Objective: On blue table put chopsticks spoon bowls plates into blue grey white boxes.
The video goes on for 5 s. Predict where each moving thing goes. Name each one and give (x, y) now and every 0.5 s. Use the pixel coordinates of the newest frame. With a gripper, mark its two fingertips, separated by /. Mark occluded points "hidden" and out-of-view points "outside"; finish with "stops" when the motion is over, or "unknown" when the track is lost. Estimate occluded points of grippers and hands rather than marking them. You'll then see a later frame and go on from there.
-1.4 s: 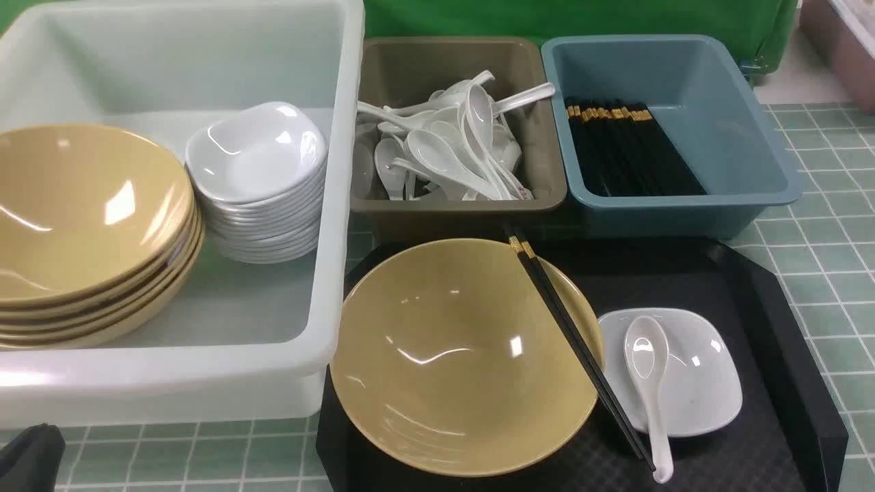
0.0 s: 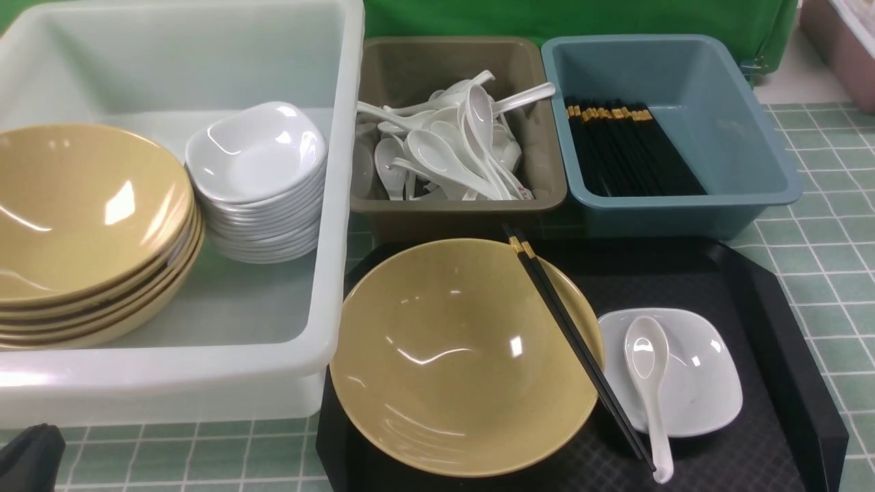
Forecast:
black chopsticks with gold bands: (580, 348) (580, 348) (580, 348) (580, 348) (580, 348) (580, 348) (580, 348) (579, 346) (575, 331) (563, 194) (667, 71)
robot's left gripper: (50, 443)/(50, 443) (49, 443)/(49, 443) (73, 402)/(73, 402) (59, 372)/(59, 372) (47, 294)/(47, 294) (203, 328)/(204, 329) (253, 336)/(253, 336) (252, 336)/(252, 336) (252, 336)/(252, 336) (338, 224)/(339, 224) (434, 72)/(434, 72)
robot's right gripper: outside outside outside outside (867, 352)/(871, 350) (758, 333)/(761, 330) (576, 319)/(595, 299) (531, 335)/(572, 304) (542, 331)/(556, 322) (545, 189)/(560, 181) (643, 2)/(660, 1)

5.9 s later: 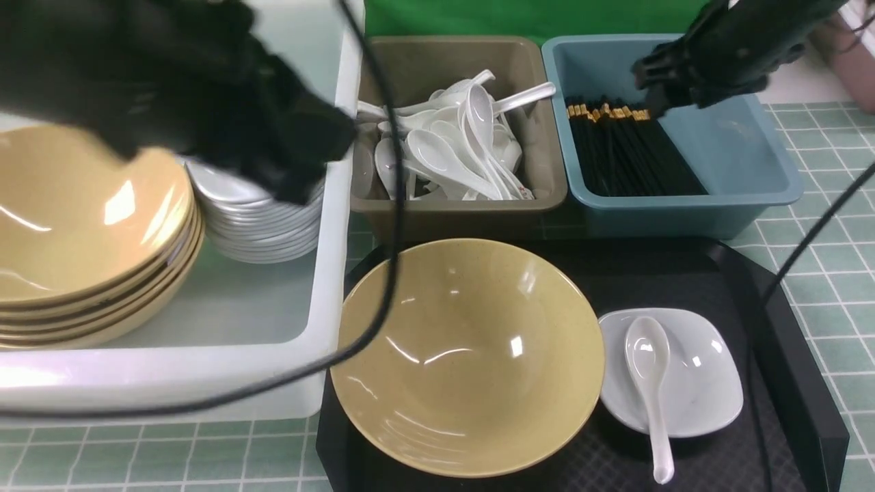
white soup spoon: (651, 390) (651, 390) (651, 390) (659, 392) (676, 395) (662, 352) (615, 196) (551, 143) (476, 159) stops
robot's left gripper: (343, 135)/(343, 135) (228, 254)/(228, 254) (254, 280)/(254, 280) (256, 284)/(256, 284) (256, 283)/(257, 283) (257, 273)/(257, 273) (259, 248)/(259, 248) (321, 270)/(321, 270) (321, 285)/(321, 285) (354, 198)/(354, 198) (413, 224)/(442, 250)
robot's right gripper: (649, 111)/(695, 103) (692, 275)/(740, 252) (641, 398)/(693, 385) (625, 416)/(675, 406) (664, 411)/(685, 407) (674, 358)/(680, 356) (656, 261)/(662, 258) (524, 63)/(530, 62) (472, 90)/(508, 82) (556, 83)/(579, 66) (719, 184)/(724, 178)

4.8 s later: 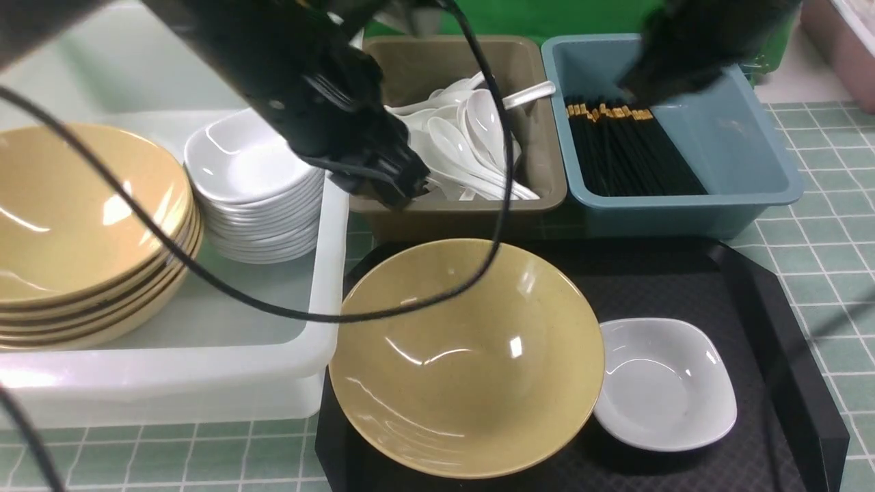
large tan bowl: (466, 357) (466, 357) (466, 357) (505, 362) (470, 261) (327, 194) (155, 194) (56, 197) (63, 202) stops
small white dish: (664, 384) (664, 384) (664, 384) (680, 382) (690, 380) stops
robot's left gripper: (396, 194)/(407, 203) (392, 233)/(431, 272) (412, 253)/(443, 283) (446, 298)/(450, 301) (411, 188)/(412, 188) outside outside outside outside/(39, 50) (450, 225)/(507, 246) (602, 297)/(652, 323)
robot's right gripper: (649, 105)/(655, 100) (763, 255)/(769, 249) (761, 258)/(768, 251) (752, 244)/(760, 236) (651, 178)/(658, 166) (410, 199)/(416, 182) (340, 212)/(345, 195) (342, 214)/(346, 195) (487, 159)/(493, 144) (778, 239)/(788, 227) outside

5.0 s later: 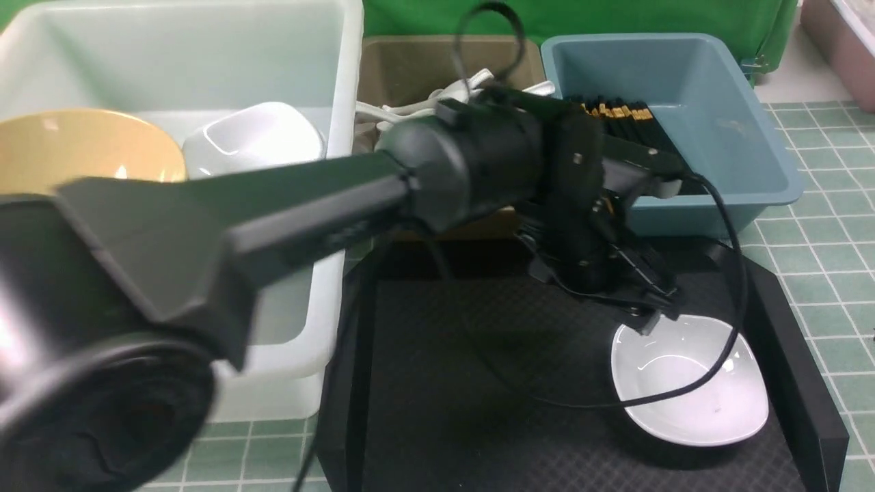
small white dish: (690, 380) (694, 383) (598, 267) (359, 69) (220, 97) (254, 136) (249, 140) (252, 141) (249, 146) stops
robot's left gripper: (599, 297)/(650, 323) (634, 340)/(665, 357) (621, 234)/(621, 234) outside (178, 88)/(179, 88) (183, 112)/(214, 113) (137, 24)/(194, 33) (210, 148)/(210, 148) (174, 225)/(175, 225) (131, 155)/(131, 155) (32, 194)/(32, 194)
robot's right gripper: outside outside (872, 288)/outside (534, 236)/(541, 220) (484, 238)/(491, 222) (484, 223)/(491, 207) (487, 220)/(495, 202) (492, 225)/(499, 207) (493, 226)/(501, 207) (504, 234)/(512, 215) (604, 210)/(614, 187)

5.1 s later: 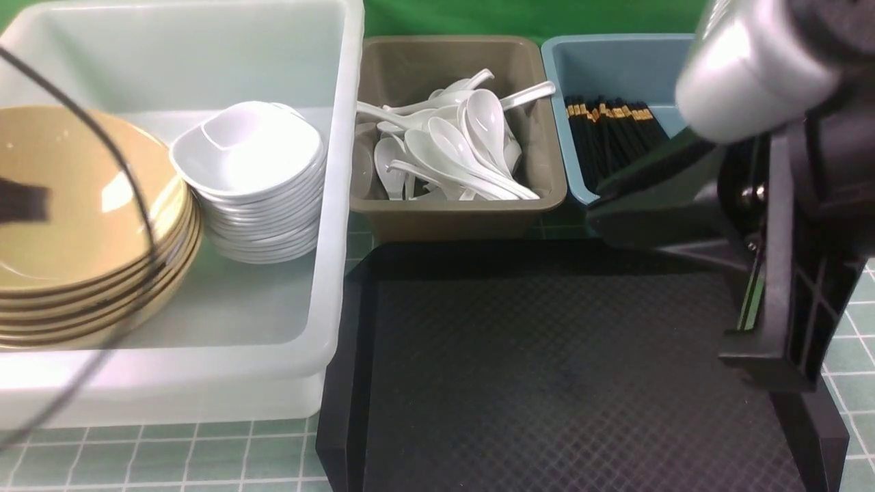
robot's left gripper: outside outside outside outside outside outside (48, 445)/(49, 445) (69, 465)/(69, 465) stops
robot's right gripper: (605, 225)/(615, 201) (606, 224)/(616, 200) (606, 199)/(616, 175) (630, 160)/(642, 135) (841, 244)/(852, 214) (831, 252)/(844, 220) (822, 290)/(835, 258) outside outside stops

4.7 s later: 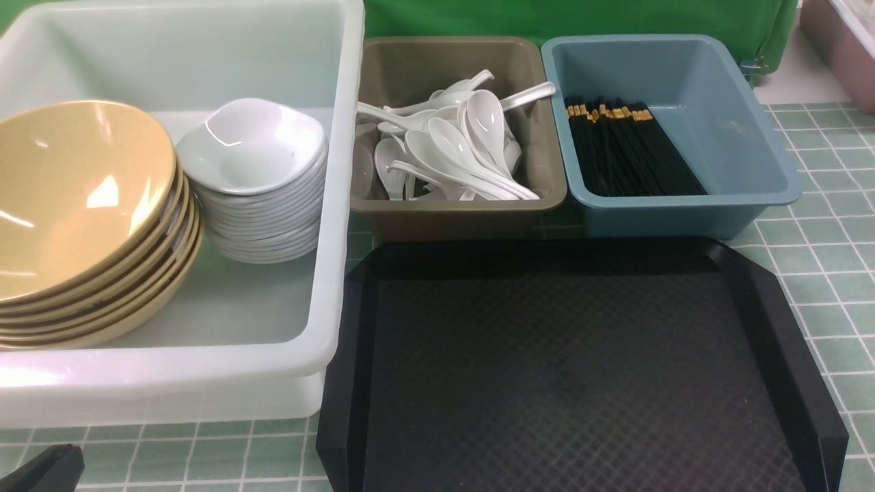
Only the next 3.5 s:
robot's left gripper: (69, 464)/(69, 464) (60, 467)/(60, 467) (56, 437)/(56, 437) stops

